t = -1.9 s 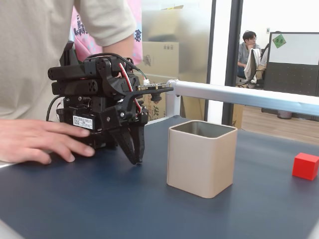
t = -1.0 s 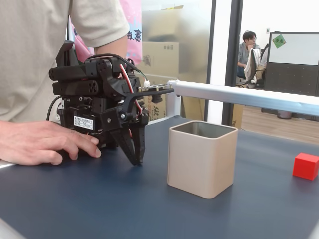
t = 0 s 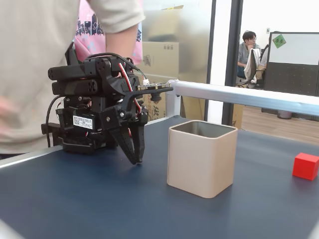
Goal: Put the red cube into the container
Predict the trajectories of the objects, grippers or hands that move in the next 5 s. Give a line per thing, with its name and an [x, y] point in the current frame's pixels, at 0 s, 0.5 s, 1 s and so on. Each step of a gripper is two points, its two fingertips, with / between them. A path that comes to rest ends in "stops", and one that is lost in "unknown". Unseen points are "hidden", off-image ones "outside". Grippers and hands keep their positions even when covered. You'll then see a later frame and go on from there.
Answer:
black robot gripper: [135, 164]/[140, 162] [135, 164]/[140, 162] [135, 164]/[141, 162] [137, 163]/[142, 161] [138, 163]/[143, 160] [149, 158]/[153, 155] [168, 130]/[171, 127] [191, 109]/[194, 106] [229, 98]/[233, 95] [265, 108]/[271, 99] [284, 129]/[291, 115]

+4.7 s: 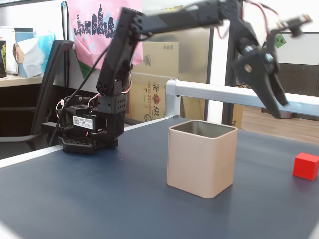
red cube: [306, 166] [306, 166] [306, 166] [306, 166] [307, 167] [288, 156] [255, 138] [222, 120] hidden hidden hidden
black robot gripper: [278, 118]/[286, 105] [287, 137]/[295, 122] [296, 156]/[305, 139] [300, 170]/[308, 152] [305, 170]/[310, 155] [285, 157]/[291, 145] [251, 138]/[259, 128] [217, 119]/[228, 110] [201, 112]/[215, 103] [198, 112]/[216, 102] [195, 113]/[217, 102]

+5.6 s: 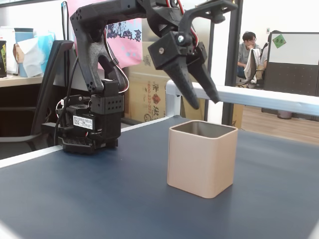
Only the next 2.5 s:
black robot gripper: [197, 109]/[217, 102] [176, 131]/[190, 126] [155, 153]/[163, 150] [143, 163]/[149, 160] [138, 164]/[144, 161] [134, 165]/[140, 162]

